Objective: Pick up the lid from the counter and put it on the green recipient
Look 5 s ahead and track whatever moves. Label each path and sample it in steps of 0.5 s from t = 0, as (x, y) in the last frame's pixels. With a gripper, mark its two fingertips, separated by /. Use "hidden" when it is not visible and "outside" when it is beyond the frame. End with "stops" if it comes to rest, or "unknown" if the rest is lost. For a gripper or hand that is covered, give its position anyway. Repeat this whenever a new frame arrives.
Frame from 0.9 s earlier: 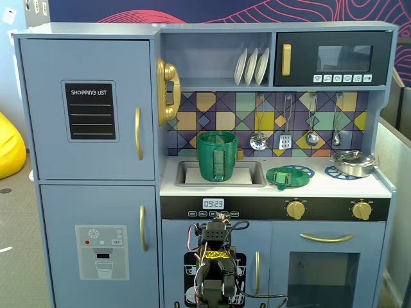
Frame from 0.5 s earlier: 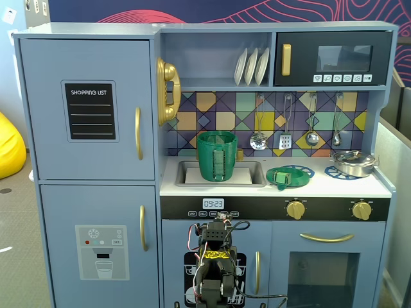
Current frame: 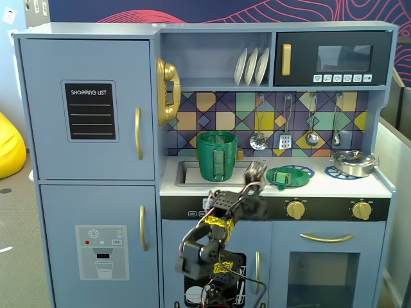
green plastic lid: (288, 177) (288, 177) (287, 176) (286, 175) (273, 146) (246, 122) (220, 122) (219, 131) (218, 137) stops
black robot gripper: (259, 194)/(253, 193) (292, 180)/(274, 178) (289, 178)/(274, 177) (286, 176)/(275, 175) (273, 147)/(263, 146) (249, 123)/(238, 123) (225, 123)/(214, 123) (225, 132)/(214, 132) (224, 138)/(212, 138) stops

